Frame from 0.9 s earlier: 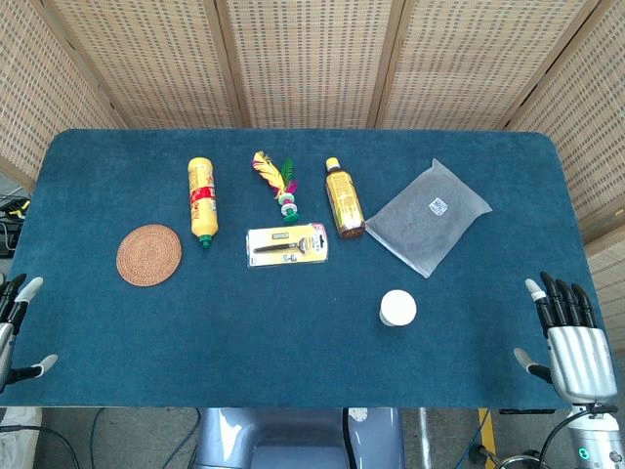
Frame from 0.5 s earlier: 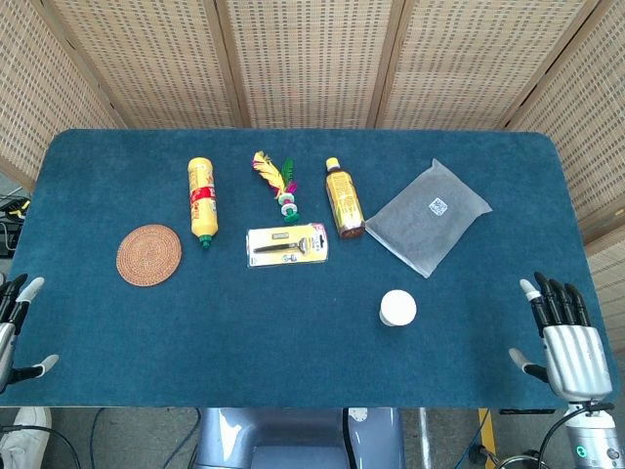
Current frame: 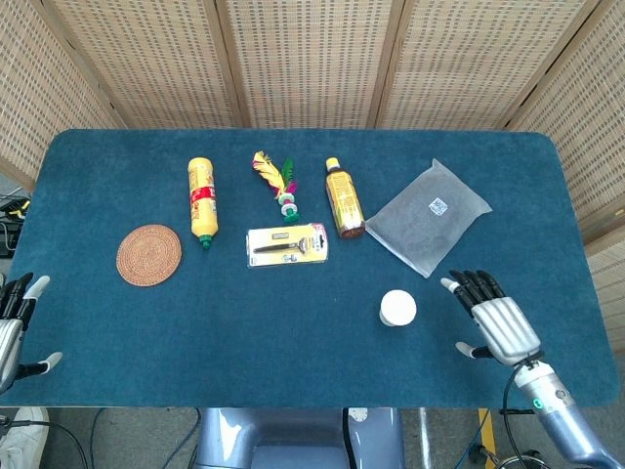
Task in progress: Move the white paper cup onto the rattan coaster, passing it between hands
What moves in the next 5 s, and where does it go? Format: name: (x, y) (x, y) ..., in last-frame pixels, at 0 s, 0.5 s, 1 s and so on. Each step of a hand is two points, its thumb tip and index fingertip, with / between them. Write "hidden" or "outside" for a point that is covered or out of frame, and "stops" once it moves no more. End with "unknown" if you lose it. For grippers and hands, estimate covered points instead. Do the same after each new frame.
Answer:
white paper cup: (397, 308) (397, 308) (397, 308) (381, 305) (333, 291) (292, 291) (283, 295) stops
left robot hand: (61, 355)/(48, 278) (64, 353)/(54, 278) (64, 353)/(54, 278) (64, 352)/(54, 277) (63, 348)/(51, 274) (63, 346)/(51, 272) (64, 347)/(53, 273) (78, 347)/(74, 273) (140, 317)/(160, 252) (209, 311)/(255, 264) (245, 311)/(294, 269)
right robot hand: (457, 345)/(442, 280) (425, 334)/(402, 277) (404, 330)/(386, 288) (380, 321)/(363, 287) (336, 305)/(316, 274) (297, 304)/(274, 274) (288, 309)/(255, 262) (362, 302)/(328, 241) (460, 316)/(445, 253) (495, 321)/(491, 258) (501, 317)/(500, 254)

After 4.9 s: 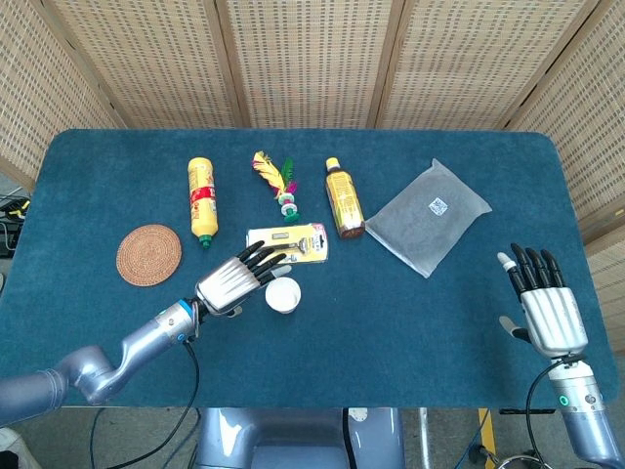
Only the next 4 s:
white paper cup: (283, 295) (283, 295) (265, 283) (226, 265) (139, 253) (134, 251) stops
left robot hand: (240, 310)/(290, 268) (264, 315)/(311, 273) (251, 301)/(287, 263) (216, 281)/(242, 247) (130, 271)/(151, 233) (128, 268)/(145, 232) (130, 269)/(156, 210) (101, 258)/(98, 188) (54, 320)/(25, 249)
right robot hand: (501, 318)/(499, 254) (503, 316)/(504, 252) (500, 317)/(500, 254) (495, 319)/(494, 256) (488, 321)/(484, 259) (489, 320)/(486, 257) (489, 320)/(487, 257) (488, 321)/(485, 258) (490, 327)/(490, 261)

